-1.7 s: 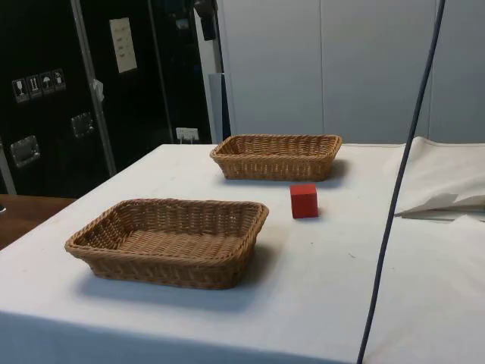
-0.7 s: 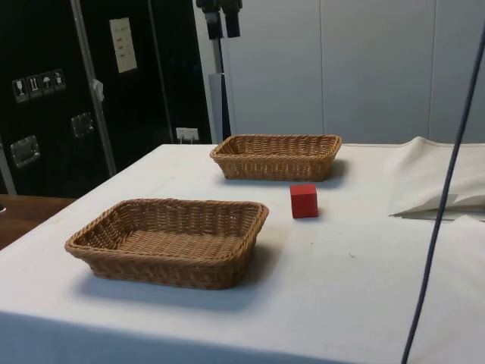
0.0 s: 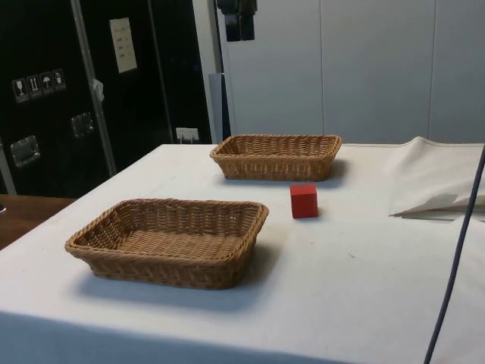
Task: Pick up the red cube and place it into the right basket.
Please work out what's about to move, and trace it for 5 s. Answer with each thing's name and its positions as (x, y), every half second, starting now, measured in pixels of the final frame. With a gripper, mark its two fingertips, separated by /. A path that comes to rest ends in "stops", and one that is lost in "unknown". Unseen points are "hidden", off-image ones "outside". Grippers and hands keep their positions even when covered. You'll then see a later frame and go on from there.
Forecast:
robot gripper: (248, 39)/(233, 41) (257, 57)/(250, 55) (267, 75)/(267, 68) (279, 97)/(280, 87) (291, 123)/(291, 110) (299, 148)/(298, 133) (305, 167)/(304, 151) (309, 184)/(307, 167) (306, 194)/(305, 178) (304, 204)/(303, 188) (305, 210)/(304, 195)

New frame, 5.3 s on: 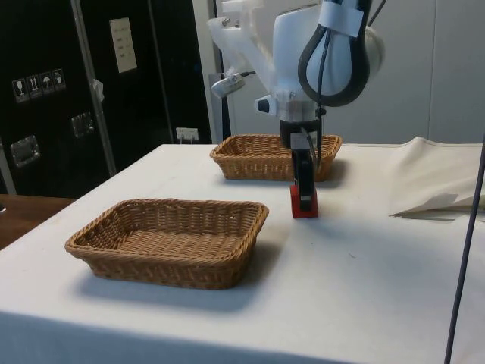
red cube: (304, 201) (304, 201) (303, 197) (301, 184) (297, 166) (292, 152) (285, 142) (279, 133) (281, 128) stops
robot gripper: (305, 211)/(304, 196) (305, 211)/(304, 197) (304, 206)/(303, 193) (302, 193)/(301, 180) (299, 175)/(297, 163) (293, 161)/(292, 150) (286, 149)/(285, 139) (279, 140)/(280, 131) (280, 135)/(281, 126) (280, 133)/(283, 125) (276, 134)/(280, 127)

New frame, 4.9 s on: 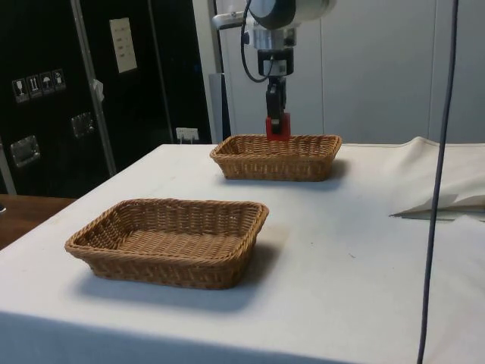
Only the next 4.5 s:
red cube: (278, 127) (277, 127) (275, 142) (274, 153) stops
robot gripper: (276, 134)/(280, 127) (275, 135)/(280, 127) (272, 150)/(277, 141) (271, 156)/(277, 147) (267, 158)/(277, 145) (263, 145)/(272, 133) (256, 125)/(263, 115) (246, 106)/(252, 97) (240, 91)/(248, 83) (236, 83)/(247, 76)

